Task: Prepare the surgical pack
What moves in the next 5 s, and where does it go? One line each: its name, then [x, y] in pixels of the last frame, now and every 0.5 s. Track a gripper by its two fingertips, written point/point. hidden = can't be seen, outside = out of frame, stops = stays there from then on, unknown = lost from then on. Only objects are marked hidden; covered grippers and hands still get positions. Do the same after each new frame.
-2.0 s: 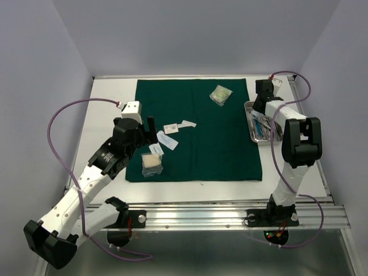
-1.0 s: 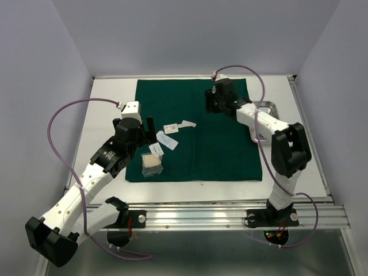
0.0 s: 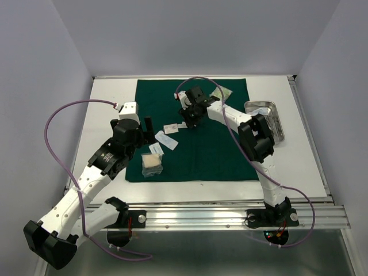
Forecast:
small white sachet: [189, 124] [189, 124] [190, 124] hidden hidden [252, 124] hidden hidden hidden hidden hidden
robot's right gripper: [186, 126]/[191, 121] [187, 125]/[188, 124] [192, 118]/[192, 118] [231, 108]/[231, 108] [256, 115]/[256, 115] [250, 113]/[257, 113] [202, 115]/[212, 109] [186, 130]/[192, 123] [183, 130]/[189, 123] [182, 129]/[187, 122] [184, 127]/[185, 126]

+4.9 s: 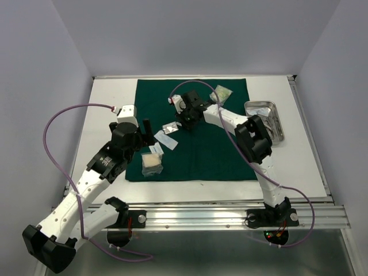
narrow white strip packet: [182, 125] [189, 117] hidden [252, 113] hidden [253, 113] [253, 113] [253, 113] [253, 113] hidden [253, 113]
long white pouch: [167, 140] [167, 140] [167, 140] [167, 140] [167, 140] [167, 140] [167, 140] [165, 141] [168, 134] [214, 118] [256, 115]
robot's left gripper: [129, 133]/[151, 131] [129, 133]/[151, 131] [130, 133]/[151, 131] [130, 133]/[152, 131] [130, 133]/[152, 131] [130, 133]/[151, 131] [126, 138]/[147, 133] [123, 137]/[145, 131] stops
robot's right gripper: [183, 127]/[185, 125] [191, 120]/[191, 120] [239, 111]/[239, 111] [257, 117]/[257, 117] [251, 116]/[260, 116] [202, 109]/[213, 105] [169, 134]/[178, 127] [162, 140]/[168, 135] [165, 136]/[166, 135] [204, 111]/[205, 110] [271, 110]/[273, 111]

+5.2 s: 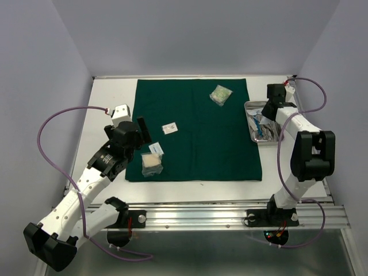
robot's left gripper: [124, 135]/[145, 130] [124, 135]/[145, 130] [121, 134]/[142, 128] [112, 136]/[133, 128] [110, 136]/[131, 128] [110, 136]/[131, 128] [110, 136]/[131, 128] [110, 136]/[132, 128] [111, 137]/[132, 129] stops
robot's right gripper: [269, 113]/[270, 114] [260, 109]/[270, 115] [215, 105]/[226, 105] [169, 122]/[183, 117] [160, 130]/[176, 123] [161, 130]/[175, 124] [162, 129]/[177, 123] [162, 128]/[177, 123] [164, 128]/[175, 124] [172, 127]/[182, 123] [217, 104]/[229, 104]

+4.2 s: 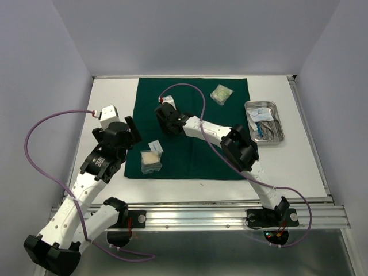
robot's left gripper: [112, 137]/[133, 130] [113, 137]/[134, 129] [114, 136]/[135, 129] [115, 135]/[136, 128] [114, 135]/[135, 128] [109, 132]/[130, 123] [102, 130]/[124, 120] [99, 131]/[121, 120] [100, 132]/[121, 121] stops
robot's right gripper: [166, 127]/[177, 123] [181, 120]/[192, 117] [248, 103]/[260, 106] [264, 108]/[281, 114] [252, 103]/[269, 108] [173, 131]/[187, 125] [149, 146]/[163, 137] [148, 146]/[161, 139] [150, 144]/[157, 141] [162, 134]/[169, 131] [209, 109]/[216, 109]

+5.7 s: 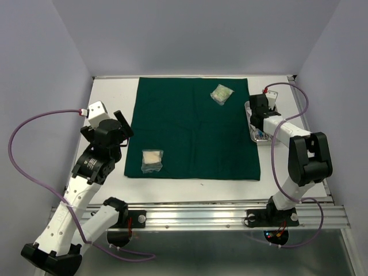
clear bag with pale green contents: [221, 94] [221, 94] [221, 94] [221, 95] [221, 95] hidden hidden [260, 113] stops
robot's right gripper: [259, 120]/[266, 122] [255, 119]/[270, 122] [234, 92]/[250, 95] [216, 92]/[231, 94] [217, 92]/[225, 93] [230, 75]/[234, 76] [266, 100]/[269, 102] [260, 105]/[269, 111] [262, 99]/[271, 106] [257, 106]/[257, 106] [259, 104]/[259, 104]

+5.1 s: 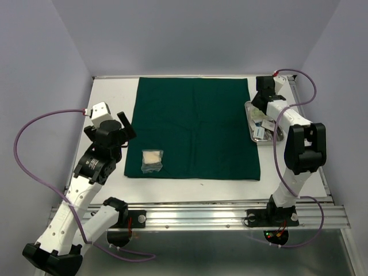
clear bag of beige gauze: [152, 161] [152, 161] [152, 161] [152, 161] [152, 161] [153, 160] [163, 149] [222, 117] [237, 122] [253, 126] [265, 130]
robot's left gripper: [105, 133]/[127, 124] [105, 133]/[126, 124] [105, 133]/[126, 124] [101, 126]/[123, 116] [98, 126]/[120, 115] [97, 127]/[119, 115] [97, 129]/[119, 117] [97, 129]/[119, 118] [98, 129]/[120, 118] stops
robot's right gripper: [260, 102]/[260, 102] [261, 108]/[261, 108] [259, 85]/[263, 86] [188, 125]/[201, 117] [163, 148]/[179, 143] [155, 159]/[166, 157] [161, 149]/[161, 149] [229, 117]/[229, 117] [275, 124]/[275, 124] [270, 126]/[271, 129] [269, 116]/[276, 125]

